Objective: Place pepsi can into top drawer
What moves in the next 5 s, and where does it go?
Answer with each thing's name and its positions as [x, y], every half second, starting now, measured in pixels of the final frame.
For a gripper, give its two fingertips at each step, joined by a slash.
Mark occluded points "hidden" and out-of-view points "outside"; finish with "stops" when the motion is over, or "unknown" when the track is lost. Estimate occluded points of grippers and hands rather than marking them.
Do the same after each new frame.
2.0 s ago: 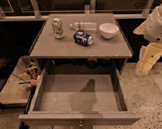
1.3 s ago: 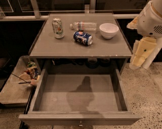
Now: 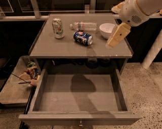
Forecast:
robot gripper: [108, 48]/[109, 42] [97, 47]/[99, 40] [90, 47]/[93, 39] [84, 46]/[88, 37] [80, 44]/[85, 35] [77, 46]/[82, 36] [76, 47]/[82, 36] [77, 45]/[82, 35] [78, 43]/[82, 35] [78, 42]/[81, 33] [79, 40]/[83, 31]

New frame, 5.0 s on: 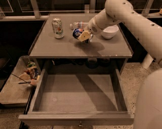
blue pepsi can: [83, 36] [88, 36] [94, 41] [98, 47] [98, 52] [92, 57] [84, 68] [86, 72] [96, 72] [103, 71] [103, 72]
robot gripper: [79, 40]/[83, 31] [84, 40]/[90, 29] [90, 45]/[97, 33] [94, 52]/[101, 40] [94, 57]/[100, 45] [88, 62]/[95, 51] [78, 71]/[87, 61] [80, 76]/[88, 66] [91, 76]/[97, 65] [98, 76]/[103, 65] [99, 77]/[103, 65]

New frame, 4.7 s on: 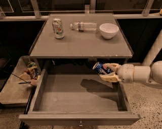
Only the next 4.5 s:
blue pepsi can: [104, 71] [103, 72] [99, 75] [95, 80] [91, 84] [89, 87] [88, 89] stops
robot gripper: [100, 76]/[104, 64] [98, 77]/[102, 65] [95, 80]/[98, 68] [91, 85]/[94, 73] [88, 89]/[90, 78] [85, 92]/[89, 80] [83, 94]/[88, 83] [84, 93]/[89, 83] [84, 93]/[89, 83] [83, 95]/[88, 84]

